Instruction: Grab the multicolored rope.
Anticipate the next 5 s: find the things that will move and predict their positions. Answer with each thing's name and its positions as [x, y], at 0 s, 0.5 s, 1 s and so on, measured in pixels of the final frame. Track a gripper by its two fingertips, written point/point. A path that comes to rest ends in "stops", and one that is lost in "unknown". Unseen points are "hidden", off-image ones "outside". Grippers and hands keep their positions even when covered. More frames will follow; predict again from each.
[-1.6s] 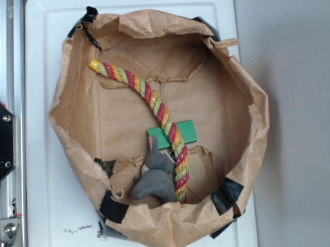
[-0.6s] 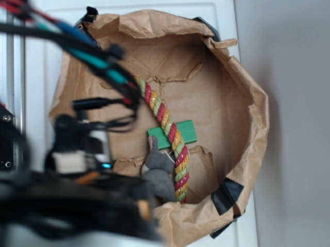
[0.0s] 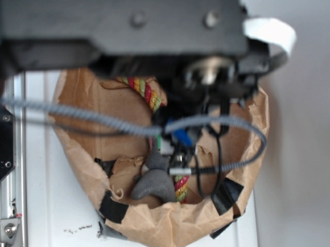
robot's right gripper: [168, 97]/[167, 159] [171, 84]/[167, 144] [173, 88]/[166, 144] [174, 83]/[161, 131] [162, 63]/[146, 107] [156, 67]/[141, 108] [152, 81]/[142, 117] [141, 97]/[137, 114] [130, 98]/[127, 113] [146, 100]/[139, 123] [166, 89]/[149, 130]

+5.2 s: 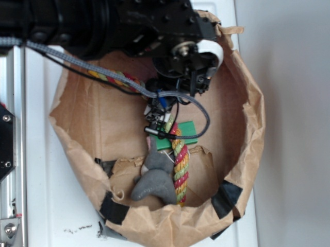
multicolored twisted rope: [166, 113] [165, 113] [164, 113] [164, 112] [164, 112] [165, 112] [172, 107] [177, 104] [179, 103] [179, 103] [162, 99]
robot's right gripper: [170, 86]/[153, 126] [167, 83]/[151, 121] [153, 94]/[143, 120] [144, 98]/[139, 111] [151, 86]/[135, 119] [155, 82]/[138, 121] [166, 83]/[150, 121] [167, 84]/[153, 121] [166, 93]/[156, 117] [163, 97]/[156, 114] [144, 95]/[136, 114]

